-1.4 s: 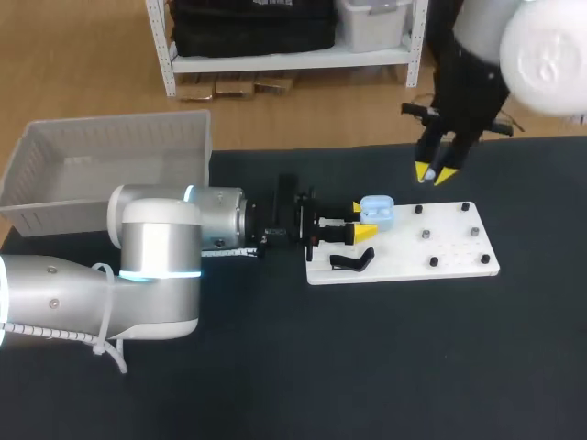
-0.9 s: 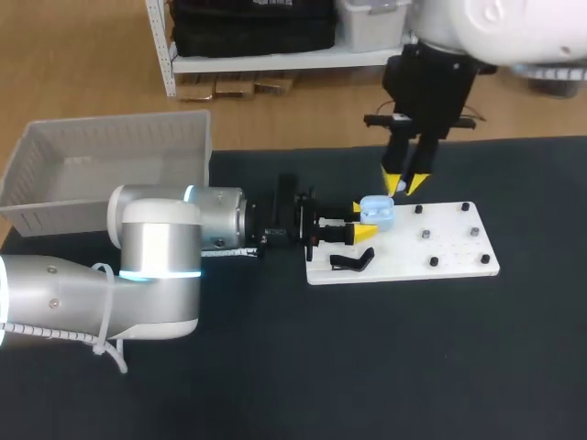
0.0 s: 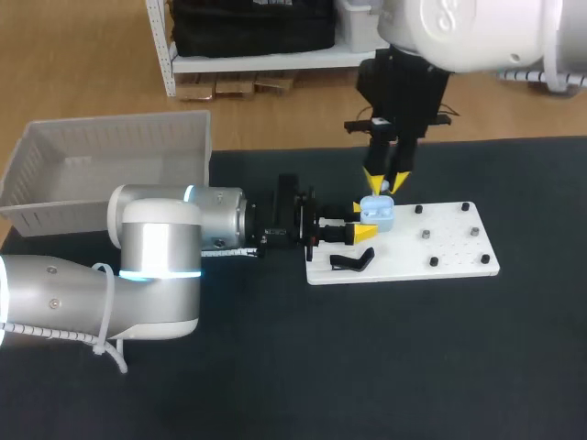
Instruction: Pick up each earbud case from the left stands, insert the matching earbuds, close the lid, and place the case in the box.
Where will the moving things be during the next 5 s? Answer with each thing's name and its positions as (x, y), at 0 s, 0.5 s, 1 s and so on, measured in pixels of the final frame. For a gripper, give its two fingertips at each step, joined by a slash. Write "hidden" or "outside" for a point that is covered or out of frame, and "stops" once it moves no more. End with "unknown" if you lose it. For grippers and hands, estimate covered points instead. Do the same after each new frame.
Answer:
light blue earbud: (383, 186) (372, 192) (372, 196) (372, 198) (372, 199) (372, 201) (375, 203) stops
robot's right gripper: (381, 192)/(391, 190) (370, 197)/(379, 194) (369, 202)/(379, 199) (369, 204)/(378, 201) (369, 204)/(379, 201) (370, 206)/(379, 203) (372, 208)/(382, 205) (372, 210)/(382, 207) stops

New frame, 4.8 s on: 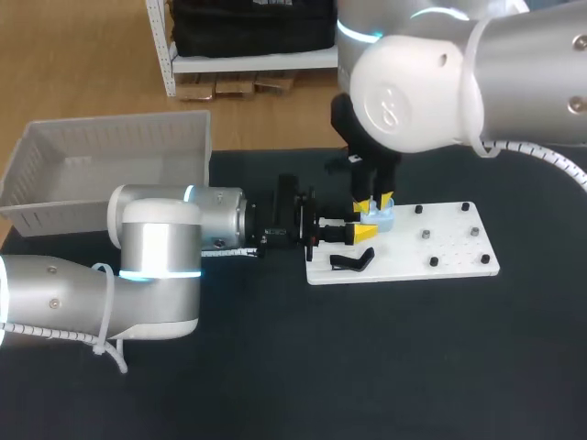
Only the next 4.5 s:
light blue earbud case: (377, 214) (377, 214) (377, 214) (377, 214) (377, 214) (377, 214) (377, 214) (371, 214) (366, 214) (361, 214)
robot's left gripper: (375, 217)/(376, 228) (375, 217)/(376, 228) (375, 217)/(376, 228) (375, 217)/(376, 228) (375, 217)/(376, 228) (375, 217)/(376, 228) (375, 217)/(376, 228) (375, 217)/(376, 228) (375, 217)/(376, 228) (345, 208)/(347, 218)
robot's right gripper: (370, 211)/(379, 208) (370, 212)/(379, 209) (370, 213)/(379, 210) (370, 215)/(379, 211) (367, 217)/(380, 212) (363, 198)/(392, 192) (377, 176)/(431, 179) (385, 193)/(439, 195) (386, 202)/(441, 204) (415, 156)/(471, 167)

